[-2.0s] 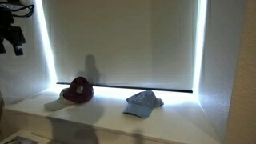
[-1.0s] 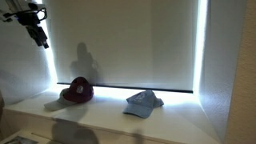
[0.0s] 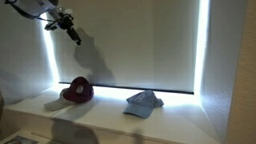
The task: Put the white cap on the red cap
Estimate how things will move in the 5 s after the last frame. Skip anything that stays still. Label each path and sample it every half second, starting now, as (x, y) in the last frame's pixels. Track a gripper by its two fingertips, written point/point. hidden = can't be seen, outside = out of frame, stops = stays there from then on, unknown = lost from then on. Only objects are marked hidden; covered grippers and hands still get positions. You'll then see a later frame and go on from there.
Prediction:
gripper: (80, 44)/(80, 42) (99, 45)/(103, 42) (99, 45)/(106, 41) (117, 63)/(127, 57) (124, 82)/(135, 77) (120, 71)/(135, 65) (140, 75)/(164, 68) (129, 71)/(150, 67) (131, 79)/(148, 79) (132, 77)/(150, 78) (132, 77)/(149, 82)

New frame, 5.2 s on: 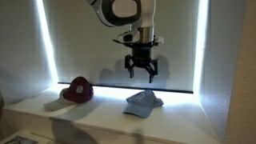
light blue cap: (143, 104) (143, 104) (143, 104) (143, 104) (143, 104) (143, 104) (143, 104) (143, 104) (143, 105) (145, 109) (147, 110)
gripper: (132, 78)/(150, 82) (131, 81)/(147, 85) (147, 114)/(169, 123) (152, 114)/(174, 124) (133, 106)/(150, 110) (134, 105)/(150, 109) (131, 93)/(145, 94) (131, 92)/(145, 93) (132, 92)/(145, 93) (142, 108)/(157, 111) (142, 108)/(157, 110)

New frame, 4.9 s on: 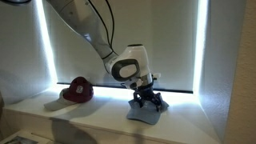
light blue cap: (147, 110) (148, 110) (153, 111) (147, 100) (141, 90) (126, 81) (110, 74) (93, 71) (84, 69) (81, 73) (80, 81)
gripper: (142, 108)/(157, 110) (142, 108)/(157, 110) (148, 109)/(157, 110) (155, 108)/(157, 108) (139, 86)/(139, 86) (123, 71)/(123, 71) (107, 69)/(108, 69) (91, 65)/(92, 65) (81, 64)/(82, 64) (79, 64)/(80, 64) (75, 61)/(82, 61)

